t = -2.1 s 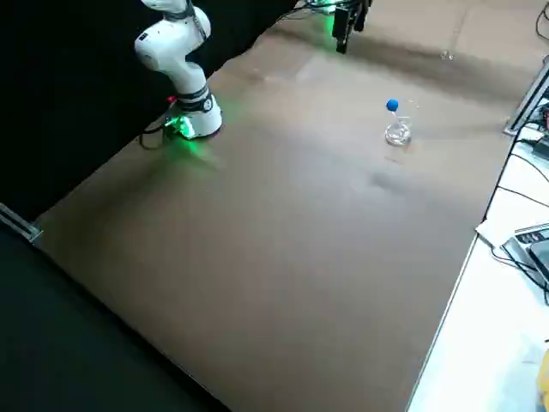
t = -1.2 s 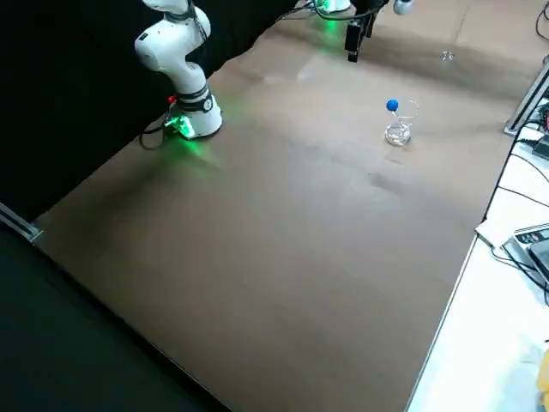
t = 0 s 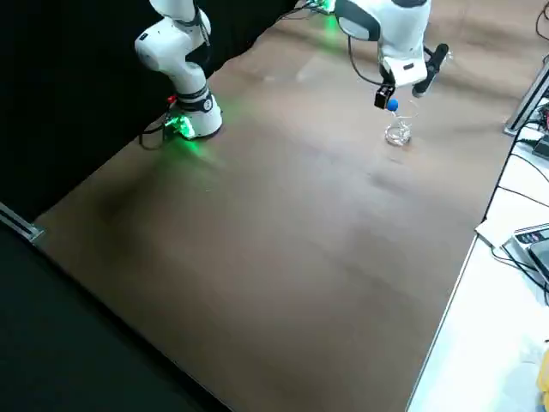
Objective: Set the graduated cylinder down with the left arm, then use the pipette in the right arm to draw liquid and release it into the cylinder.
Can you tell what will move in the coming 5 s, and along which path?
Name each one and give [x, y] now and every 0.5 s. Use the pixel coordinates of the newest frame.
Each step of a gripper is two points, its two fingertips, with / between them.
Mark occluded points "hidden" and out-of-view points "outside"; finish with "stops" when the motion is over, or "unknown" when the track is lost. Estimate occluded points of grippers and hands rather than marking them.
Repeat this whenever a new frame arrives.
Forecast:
left gripper: [379, 107]/[390, 87] [381, 110]/[391, 91] [382, 113]/[393, 95] [383, 116]/[394, 100] [383, 114]/[394, 100] [385, 113]/[393, 101] [386, 112]/[393, 102] [389, 109]/[394, 101] [392, 104]/[396, 97] [395, 99]/[398, 93] [395, 94]/[398, 89]
right gripper: outside outside outside [441, 36]/[465, 40] [436, 39]/[458, 42] [438, 40]/[457, 44] [441, 42]/[456, 46] [443, 43]/[455, 47] [444, 44]/[455, 47] [445, 45]/[454, 48] [444, 49]/[453, 51]

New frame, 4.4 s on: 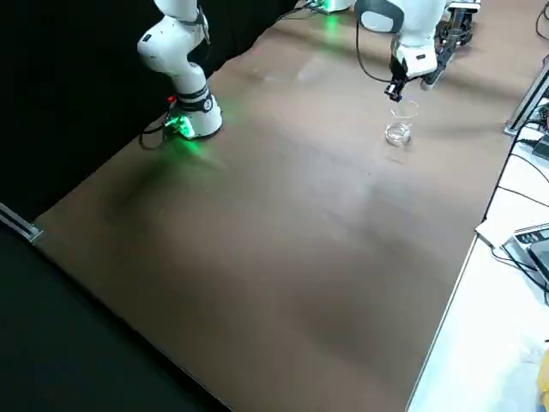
clear graduated cylinder: [456, 32] [455, 35] [453, 39] [449, 44] [431, 55] [421, 60] [413, 64] stops
left gripper: [395, 100]/[398, 94] [395, 95]/[398, 90] [396, 90]/[398, 85] [396, 86]/[398, 81] [396, 87]/[397, 82] [395, 88]/[396, 83] stops
right gripper: [445, 45]/[455, 47] [444, 48]/[453, 51] [443, 51]/[452, 54] [439, 56]/[448, 59] [423, 67]/[433, 70] [413, 73]/[423, 76] [406, 78]/[416, 80] stops

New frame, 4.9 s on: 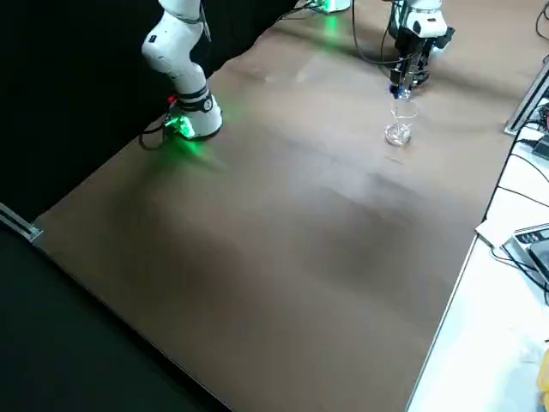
glass pipette with blue bulb: [397, 111] [397, 110] [397, 110] [397, 110] [397, 110] [398, 110] [398, 109] [399, 107] [400, 103] [401, 93] [404, 86]
left gripper: [395, 92]/[396, 88] [395, 92]/[397, 88] [395, 91]/[397, 88] [395, 91]/[397, 88] [395, 91]/[398, 88] [396, 91]/[399, 88] [397, 90]/[400, 86] [399, 88]/[401, 84] [399, 83]/[402, 79] [398, 73]/[401, 68] [400, 66]/[404, 61]
right gripper: [403, 81]/[414, 83] [411, 76]/[427, 79] [420, 71]/[440, 74] [427, 66]/[452, 70] outside outside outside outside outside outside outside

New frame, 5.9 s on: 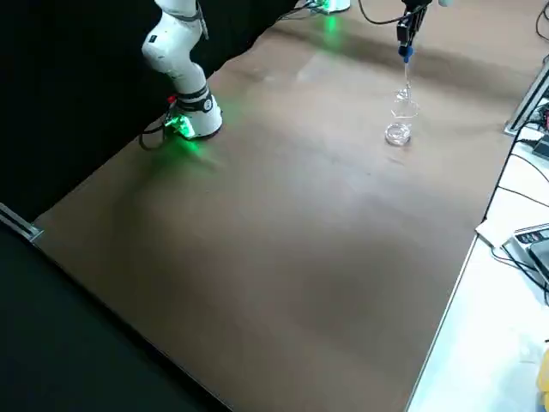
glass pipette with blue bulb: [407, 75] [409, 66] [411, 57] [413, 44] [414, 26] [413, 15] [413, 5] stops
left gripper: [403, 55]/[407, 50] [405, 45]/[409, 40] [406, 35]/[411, 30] [408, 22]/[412, 18] [408, 4]/[413, 1] outside outside outside outside outside outside

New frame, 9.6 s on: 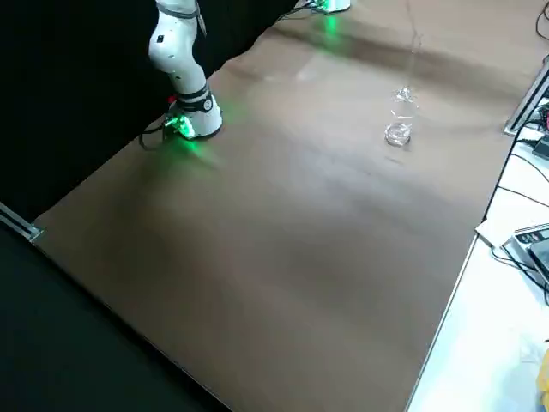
glass pipette with blue bulb: [408, 6] [411, 15] [413, 24] [410, 43] [404, 66] [402, 81] [399, 95] [398, 105] stops
left gripper: outside outside [403, 6]/[408, 1] [401, 23]/[406, 17] [397, 48]/[402, 42] [395, 62]/[399, 56] [393, 76]/[397, 70] [392, 86]/[396, 80] stops

